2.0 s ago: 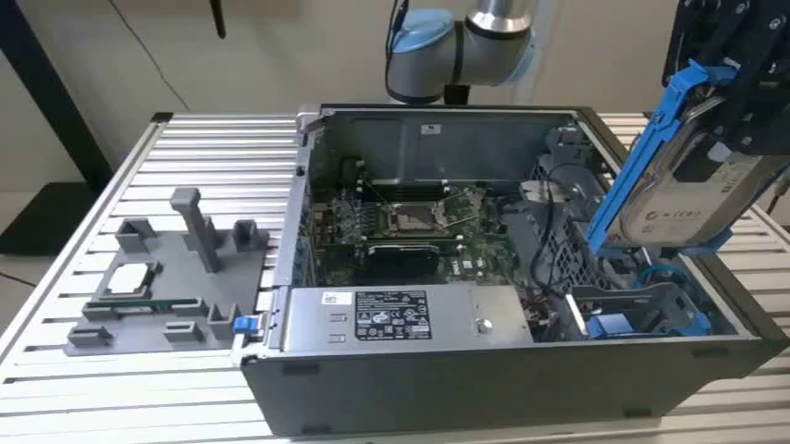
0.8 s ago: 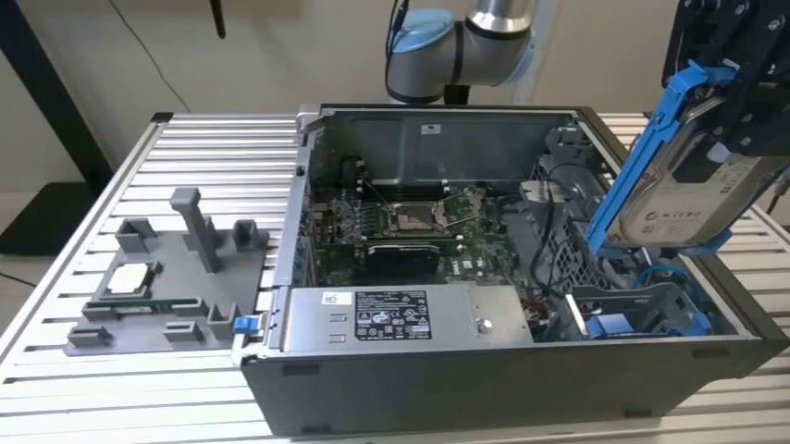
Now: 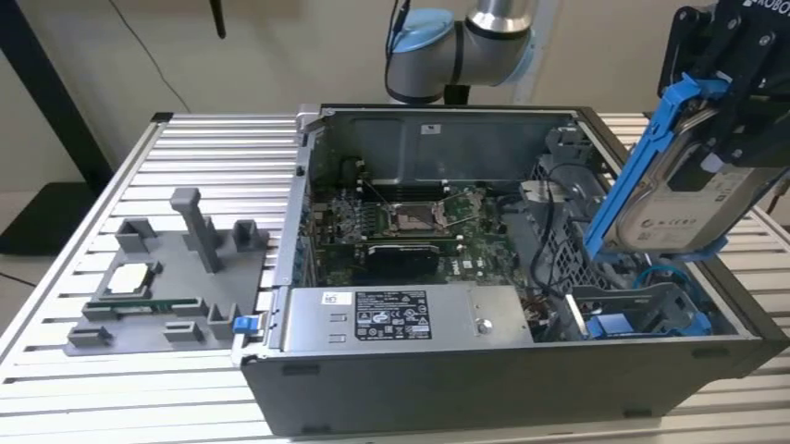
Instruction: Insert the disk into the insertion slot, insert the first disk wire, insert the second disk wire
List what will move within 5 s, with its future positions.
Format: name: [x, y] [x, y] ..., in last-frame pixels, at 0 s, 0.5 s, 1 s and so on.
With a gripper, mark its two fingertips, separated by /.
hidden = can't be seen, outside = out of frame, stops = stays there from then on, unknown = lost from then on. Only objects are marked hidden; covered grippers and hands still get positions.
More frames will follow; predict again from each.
hard disk in blue caddy: [690, 178] [691, 181] [691, 184] [692, 188] [692, 191] [693, 195] [694, 200] [693, 205] [691, 211] [689, 218] [686, 225]
gripper: [673, 178]/[673, 178] [672, 183]/[672, 183] [673, 188]/[673, 188] [673, 191]/[673, 191] [674, 191]/[674, 191] [676, 194]/[676, 194] [676, 199]/[676, 199] [676, 204]/[676, 204] [675, 211]/[675, 211] [672, 218]/[672, 218] [669, 224]/[669, 224]

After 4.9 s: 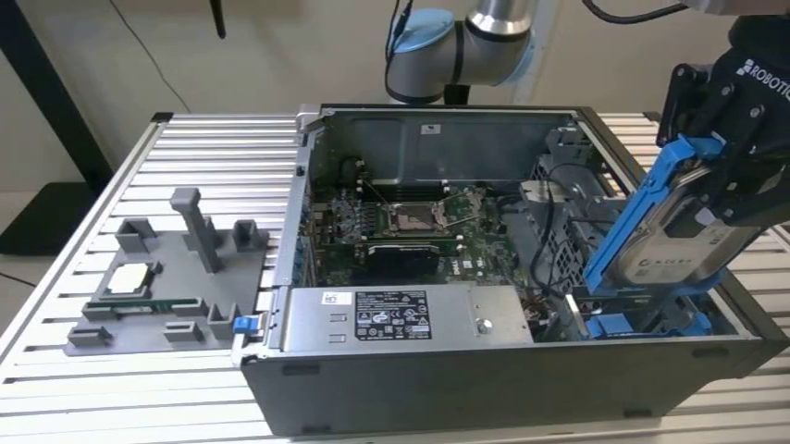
hard disk in blue caddy: [686, 223] [682, 230] [679, 236] [675, 242] [672, 246] [669, 250] [665, 254] [662, 257] [659, 262] [654, 268] [649, 275]
gripper: [670, 222]/[670, 222] [666, 228]/[666, 228] [664, 233]/[664, 233] [661, 239]/[661, 239] [658, 244]/[658, 244] [655, 248]/[655, 248] [652, 250]/[652, 250] [650, 251]/[650, 251] [646, 256]/[646, 256] [641, 263]/[641, 263] [638, 267]/[638, 267]

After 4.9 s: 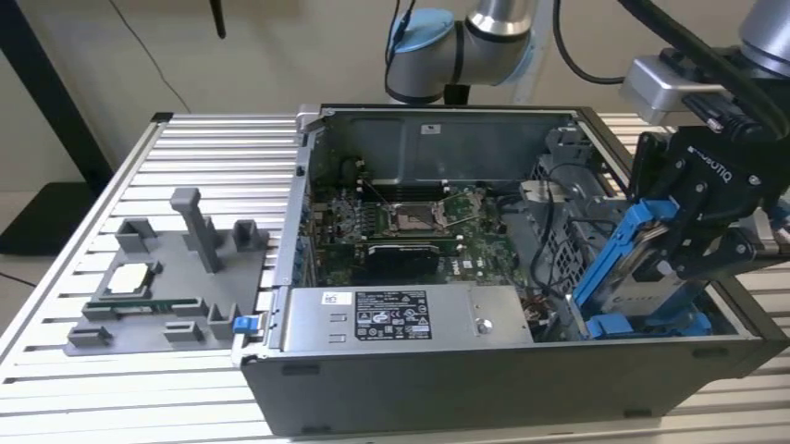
hard disk in blue caddy: [649, 274] [647, 278] [645, 281] [642, 285] [640, 289] [612, 331] [605, 342] stops
gripper: [638, 267]/[638, 267] [637, 269]/[637, 269] [636, 271]/[636, 271] [636, 271]/[636, 271] [631, 255]/[648, 282] [621, 225]/[671, 303] [621, 224]/[672, 302] [624, 220]/[675, 298] [623, 216]/[675, 293] [623, 208]/[675, 284] [616, 198]/[664, 269]

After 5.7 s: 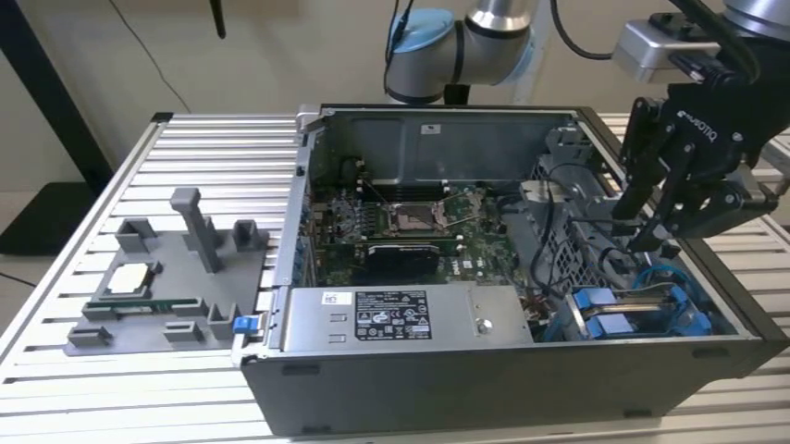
gripper: [617, 191]/[665, 259] [615, 190]/[661, 258] [612, 189]/[656, 256] [613, 189]/[656, 257] [613, 190]/[656, 257] [612, 189]/[654, 256] [617, 202]/[645, 246] [625, 229]/[625, 229] stops

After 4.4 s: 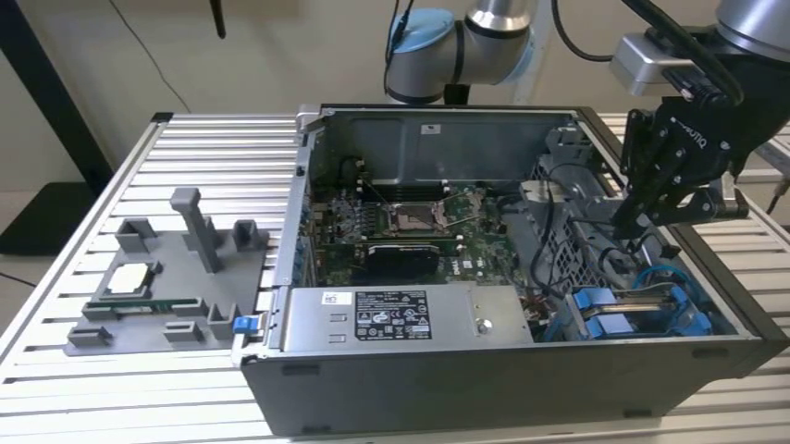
gripper: [625, 228]/[625, 228] [627, 229]/[627, 229] [633, 230]/[633, 230] [639, 232]/[639, 232] [643, 238]/[643, 238] [648, 248]/[648, 248] [652, 258]/[652, 258] [651, 263]/[651, 263] [653, 265]/[653, 265] [654, 269]/[654, 269] [654, 274]/[654, 274]

